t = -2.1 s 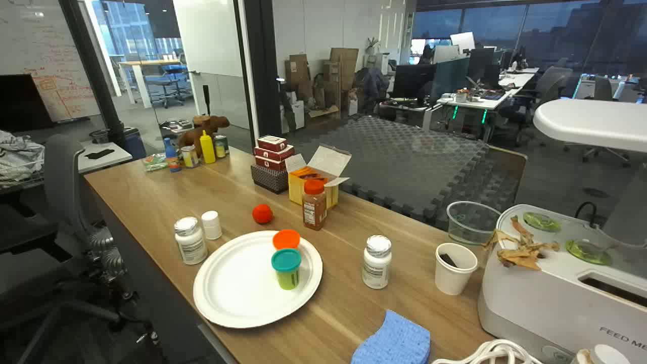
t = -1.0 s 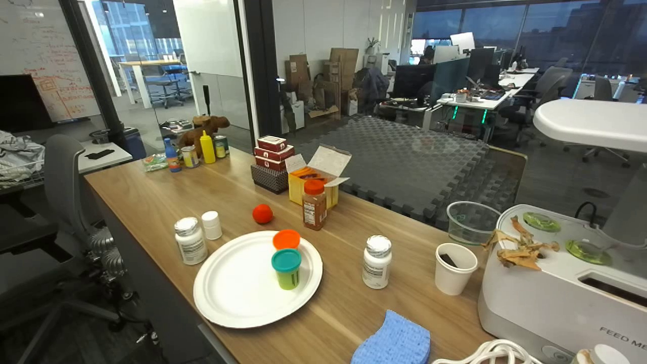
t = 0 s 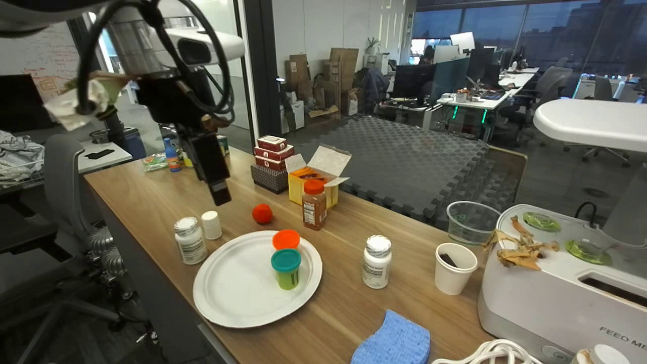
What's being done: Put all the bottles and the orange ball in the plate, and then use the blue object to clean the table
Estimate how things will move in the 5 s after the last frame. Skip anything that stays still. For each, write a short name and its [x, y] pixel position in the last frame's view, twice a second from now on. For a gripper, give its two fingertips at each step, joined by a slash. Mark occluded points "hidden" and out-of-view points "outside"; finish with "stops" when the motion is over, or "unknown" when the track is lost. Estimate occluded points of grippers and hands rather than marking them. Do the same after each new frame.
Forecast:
white pill bottle with label: [377, 262] [377, 262] [377, 262] [377, 262] [376, 262] [375, 255] [365, 262] [354, 270] [263, 258] [194, 242] [209, 251]
gripper: [224, 202]/[207, 179] [287, 210]/[269, 188] [326, 232]/[306, 205] [365, 249]/[343, 217] [378, 261]/[356, 227] [375, 258]/[364, 241] [381, 262]/[370, 245] [354, 272]/[344, 252] [253, 258]/[247, 239] [176, 242]/[172, 226] [198, 250]/[194, 233]

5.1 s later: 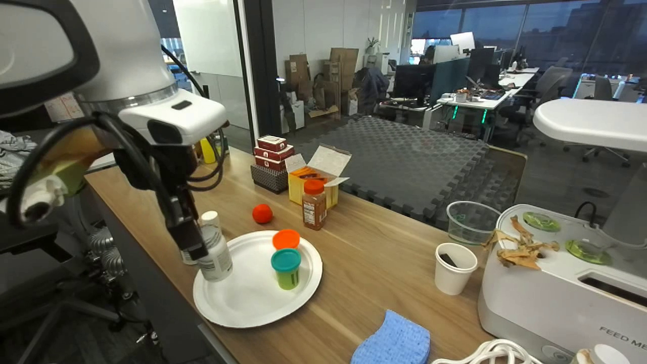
white pill bottle with label: [212, 253] [238, 275] [256, 277] stops
gripper: [200, 255]/[196, 238] [225, 280]/[221, 262] [250, 277]/[245, 261] [247, 281]/[241, 265] [250, 291]/[241, 263] [247, 247]/[230, 217] [229, 152]/[201, 140] [179, 145]/[146, 137] [147, 164]/[116, 154] [156, 196]/[128, 182] [166, 219]/[139, 203]

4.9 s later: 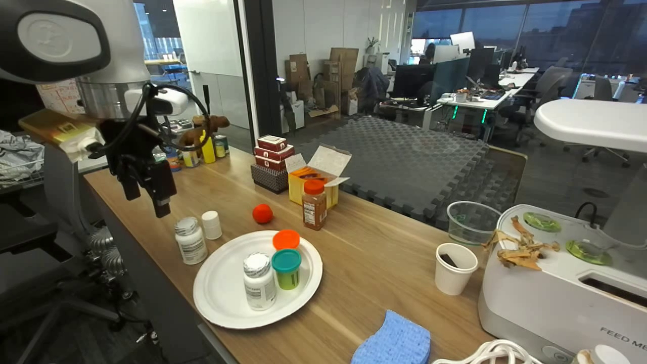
white pill bottle with label: [190, 241] [190, 241] [190, 241] [191, 240] [202, 234] [213, 228] [223, 230] [225, 255] [222, 272] stops
gripper: [163, 215]/[135, 199] [186, 225]/[159, 210] [196, 228]/[169, 214] [195, 237]/[177, 225] [191, 232]/[180, 223] [200, 215]/[190, 205] [228, 223]/[218, 211] [225, 250]/[216, 238] [221, 268]/[213, 255] [226, 268]/[211, 245] [226, 205]/[207, 185]

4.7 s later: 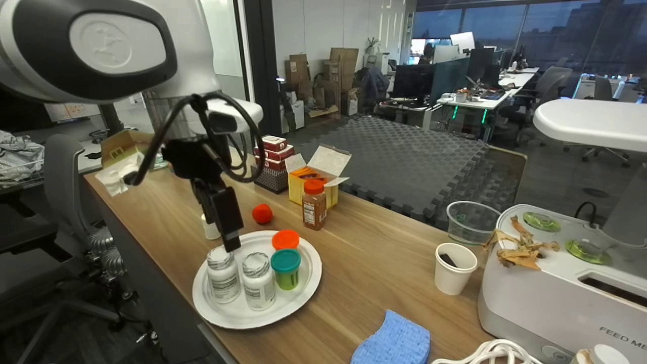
small plain white bottle: [211, 225] [211, 225] [211, 225] [211, 225] [211, 225] [212, 225] [214, 224] [222, 223] [246, 229] [261, 243] [262, 254]
gripper: [233, 248]/[214, 223] [206, 179]/[185, 164] [179, 186]/[157, 175] [189, 204]/[167, 192] [206, 217]/[185, 204] [216, 223]/[196, 210] [216, 230]/[208, 223] [222, 223]/[214, 217] [251, 231]/[243, 224] [267, 244]/[259, 235] [264, 262]/[256, 251]

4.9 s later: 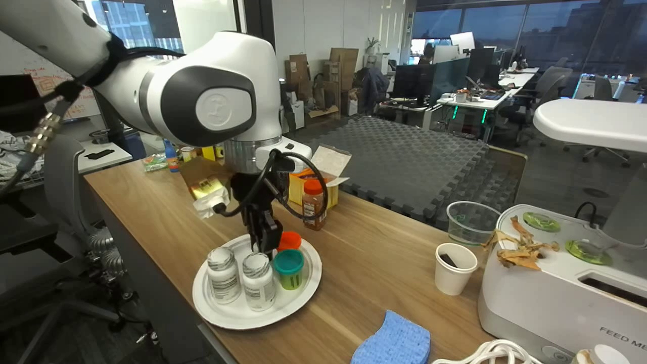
gripper: [265, 261]/[258, 250] [264, 260]/[248, 240] [266, 228]/[245, 205] [279, 191]/[255, 172] [302, 173]/[275, 157] [314, 184]/[287, 169] [328, 188]/[300, 175] [341, 186]/[313, 174] [335, 200]/[305, 188] [331, 204]/[308, 195] [332, 200]/[316, 194]

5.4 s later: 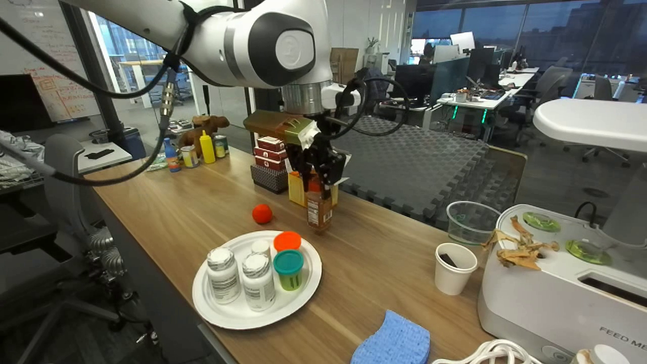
brown spice bottle with red cap: [319, 201] [267, 180] [227, 199] [221, 220] [227, 229] [233, 237] stops
gripper: [326, 198]/[310, 192] [274, 172]/[258, 164] [228, 192]/[214, 183] [224, 215]/[211, 205] [233, 230]/[221, 218] [235, 232]/[223, 220] [235, 240]/[223, 228] [240, 241]/[222, 221] [253, 220]/[230, 198] [253, 166]/[226, 152] [245, 175]/[219, 166]

